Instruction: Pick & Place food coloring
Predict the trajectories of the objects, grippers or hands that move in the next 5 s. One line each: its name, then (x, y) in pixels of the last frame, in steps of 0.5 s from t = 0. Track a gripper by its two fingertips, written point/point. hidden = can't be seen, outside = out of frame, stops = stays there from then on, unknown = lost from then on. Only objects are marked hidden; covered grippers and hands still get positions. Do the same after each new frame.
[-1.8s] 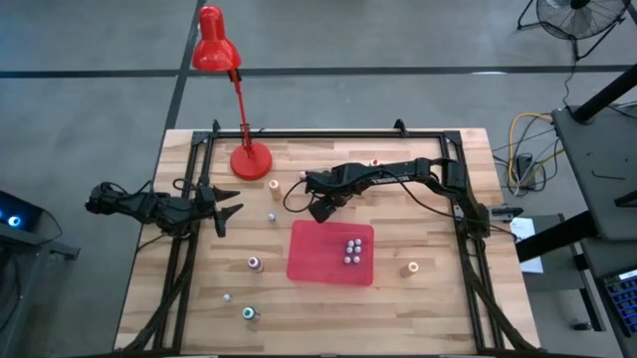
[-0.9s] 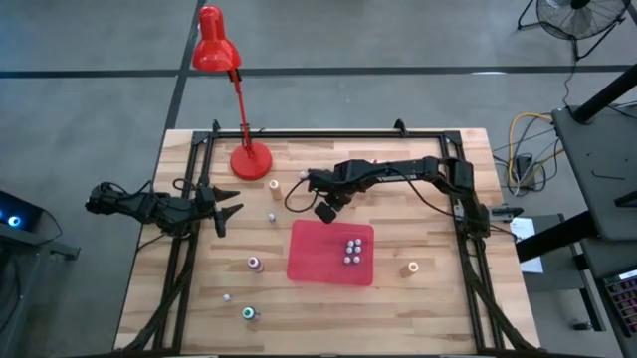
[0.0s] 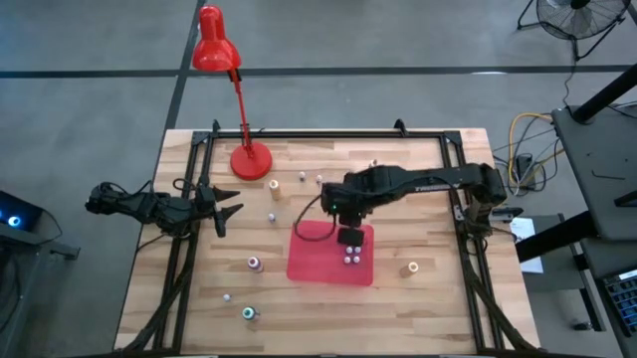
robot's right gripper: (343, 218)/(343, 215) (343, 244)/(343, 240) (345, 248)/(344, 245) (341, 246)/(340, 243) (342, 245)/(341, 242) (342, 245)/(342, 242) (344, 247)/(342, 240) (341, 243)/(339, 234) (355, 243)/(356, 227) (378, 258)/(384, 237) (402, 259)/(413, 238)

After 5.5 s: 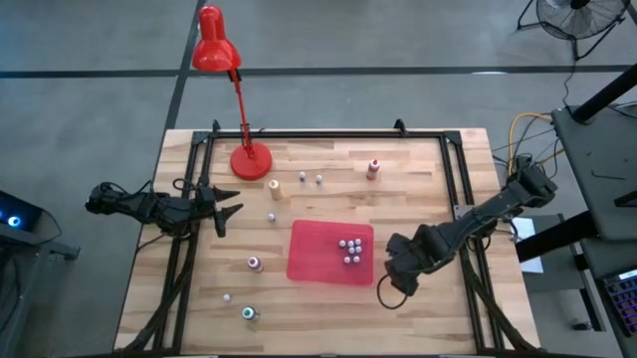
robot's right gripper: (404, 274)/(414, 254) (406, 278)/(416, 259) (406, 279)/(415, 262) (407, 277)/(414, 265) (409, 275)/(413, 267) (411, 270)/(412, 260) (399, 260)/(399, 250) (378, 247)/(376, 237) (357, 243)/(355, 233) (336, 239)/(334, 229) (331, 238)/(329, 229)

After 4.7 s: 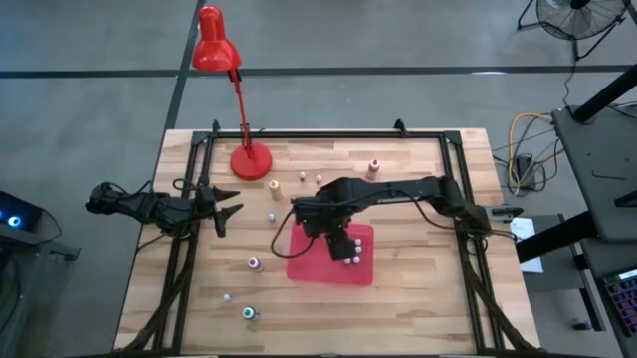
robot's right gripper: (333, 239)/(330, 229) (329, 238)/(327, 229) (330, 241)/(327, 232) (332, 244)/(330, 235) (331, 241)/(328, 230) (331, 241)/(327, 224) (334, 243)/(332, 218) (341, 229)/(344, 203) (359, 199)/(367, 175) (361, 168)/(378, 152) (359, 160)/(380, 151)

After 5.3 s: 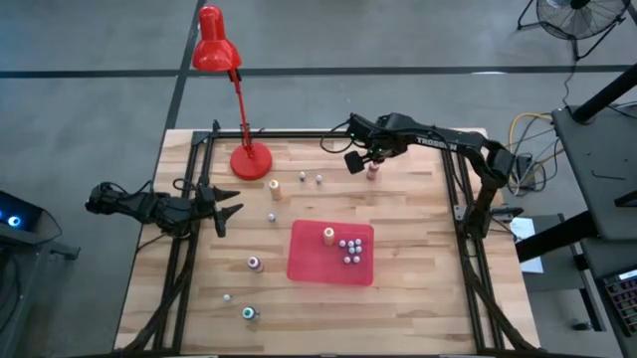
robot's right gripper: (360, 165)/(381, 157) (361, 169)/(382, 162) (362, 171)/(379, 165) (367, 170)/(378, 166) (371, 168)/(378, 165) (371, 162)/(378, 158) (368, 166)/(373, 159) (365, 190)/(368, 181) (364, 219)/(365, 209) (353, 249)/(354, 239) (340, 254)/(340, 244)

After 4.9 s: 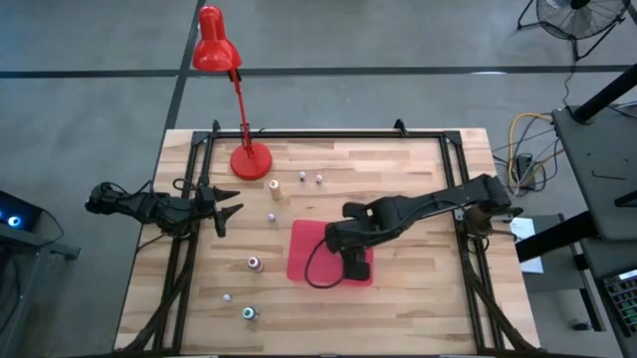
robot's right gripper: (344, 253)/(344, 243) (331, 253)/(331, 244) (329, 254)/(331, 245) (327, 255)/(332, 247) (327, 254)/(333, 247) (325, 254)/(331, 247) (327, 251)/(333, 245) (326, 252)/(334, 245) (324, 254)/(335, 243) (323, 245)/(333, 230) (336, 231)/(348, 208)

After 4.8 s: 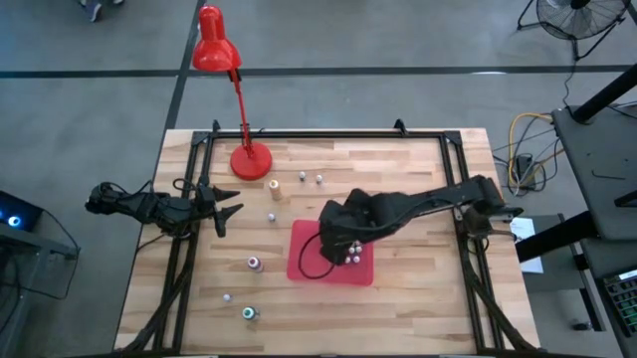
robot's right gripper: (329, 236)/(339, 217) (352, 221)/(362, 197) (346, 193)/(355, 170) (329, 176)/(338, 157) (314, 178)/(323, 161) (317, 185)/(325, 168) (315, 188)/(323, 171) (315, 187)/(322, 171) (318, 185)/(322, 175) (319, 181)/(321, 177) (319, 180)/(320, 178)

